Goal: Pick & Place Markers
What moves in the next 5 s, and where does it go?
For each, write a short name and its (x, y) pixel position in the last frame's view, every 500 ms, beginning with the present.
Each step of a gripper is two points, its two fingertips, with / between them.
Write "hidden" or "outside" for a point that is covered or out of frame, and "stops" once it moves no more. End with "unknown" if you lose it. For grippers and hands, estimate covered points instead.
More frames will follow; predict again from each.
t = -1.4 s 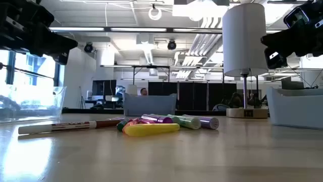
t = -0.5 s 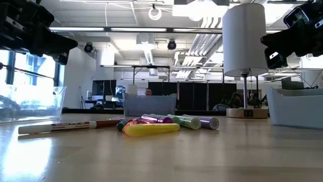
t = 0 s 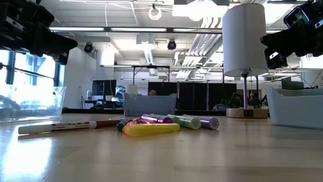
brown Expo marker: (70, 126) (70, 126) (70, 126) (70, 126) (70, 126) (70, 126) (70, 126) (70, 126) (70, 126) (92, 133) (105, 141)
robot's left gripper: (76, 47)/(76, 47) (76, 47)/(76, 47) (76, 47)/(76, 47) (76, 47)/(76, 47) (77, 46)/(77, 46) (112, 38)/(112, 38) (138, 29)/(138, 29) (118, 68)/(125, 65) (88, 100)/(96, 103) (68, 129)/(72, 135) (68, 117)/(74, 122)

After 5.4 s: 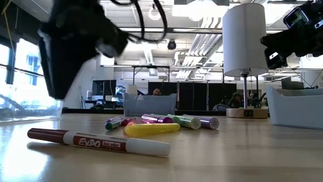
brown Expo marker: (99, 142) (108, 139) (122, 135) (113, 132) (108, 134) (97, 109) (92, 60) (103, 56) (74, 60) (36, 80) (15, 110)
robot's left gripper: (54, 95)/(59, 97) (97, 68)/(71, 58) (111, 112)/(89, 115) (112, 134)/(91, 141) (104, 138)/(98, 140) (61, 135)/(58, 135) (95, 63)/(94, 61) (102, 58)/(105, 58) (75, 62)/(76, 63) (29, 80)/(31, 80) (15, 87)/(21, 88)

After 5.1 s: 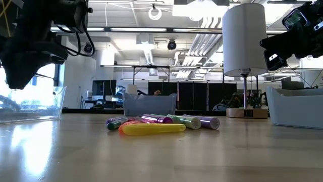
purple glitter tube: (201, 122) (201, 122) (201, 122) (201, 122) (201, 122) (201, 122) (201, 122) (201, 122) (201, 122) (201, 122) (209, 122)
robot's left gripper: (13, 87)/(20, 88) (47, 77)/(56, 76) (127, 28)/(131, 22) (149, 51)/(150, 50) (123, 52)/(123, 52) (111, 50)/(111, 50) (92, 57)/(92, 57) (72, 51)/(72, 51) (64, 46)/(64, 46) (61, 43)/(61, 43) (58, 41)/(58, 41)
robot's right gripper: (262, 43)/(262, 43) (262, 43)/(262, 43) (262, 43)/(262, 43) (263, 41)/(263, 41) (263, 42)/(263, 42) (262, 41)/(262, 42) (247, 45)/(247, 45) (200, 36)/(200, 36) (177, 63)/(177, 63) (187, 100)/(194, 100) (195, 123)/(204, 122)

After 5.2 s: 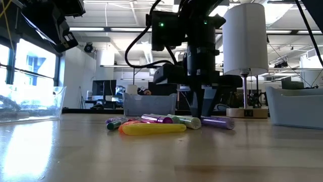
purple glitter tube: (214, 122) (203, 96) (154, 70) (159, 89) hidden hidden hidden hidden hidden hidden hidden
robot's left gripper: (58, 41)/(58, 41) (69, 48)/(69, 48) (82, 56)/(82, 56) (87, 61)/(87, 61) (85, 59)/(85, 59) (88, 69)/(89, 65) (100, 64)/(103, 60) (114, 67)/(121, 62) (106, 97)/(117, 95) (110, 116)/(121, 116) (107, 123)/(119, 123)
robot's right gripper: (197, 122)/(202, 122) (187, 95)/(189, 95) (149, 64)/(150, 65) (153, 86)/(156, 87) (156, 85)/(158, 85) (167, 65)/(167, 65) (180, 65)/(180, 65) (227, 63)/(227, 63) (247, 64)/(247, 64) stops

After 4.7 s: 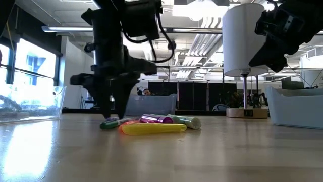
purple highlighter: (115, 121) (112, 121) (111, 117) (112, 106) (161, 49) (182, 18) (190, 0) (190, 0) hidden (283, 47) hidden
green glitter tube: (185, 121) (186, 121) (188, 121) (191, 121) (200, 121) (199, 121) stops
pink-capped marker: hidden hidden hidden hidden (213, 122) (226, 122) (242, 122) (260, 122) (271, 122) stops
robot's left gripper: (107, 119)/(119, 119) (107, 123)/(118, 123) (111, 123)/(113, 123) (110, 112)/(112, 111) (167, 50)/(169, 48) (191, 1)/outside outside outside (189, 3)/outside (166, 31)/(169, 22) (157, 30)/(159, 21)
robot's right gripper: (249, 64)/(249, 64) (249, 63)/(249, 63) (249, 63)/(249, 63) (244, 57)/(244, 57) (226, 26)/(226, 26) outside/(206, 5) outside outside (194, 3)/(194, 4) (265, 57)/(266, 58) (296, 103)/(297, 103)

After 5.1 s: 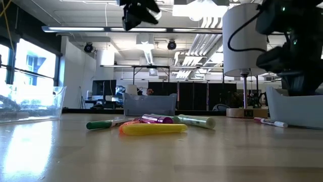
pink-capped marker: (271, 122) (269, 122) (255, 122) (249, 122) (242, 121) (238, 121) (244, 122) (248, 122) (244, 122) (240, 122) (240, 122)
robot's left gripper: (157, 24)/(159, 14) (149, 24)/(150, 15) (144, 26)/(144, 16) (144, 25)/(144, 16) (145, 25)/(146, 15) (145, 25)/(146, 15) (144, 25)/(145, 15) (138, 23)/(138, 15) (111, 28)/(110, 19) (104, 31)/(102, 21) (100, 27)/(96, 17)
robot's right gripper: (296, 109)/(297, 109) (291, 114)/(292, 114) (292, 112)/(297, 113) (268, 86)/(275, 87) (235, 93)/(235, 93) (258, 101)/(258, 101) (261, 99)/(261, 99) (230, 76)/(230, 76) (198, 56)/(198, 56) (211, 82)/(211, 82) (227, 108)/(234, 107)

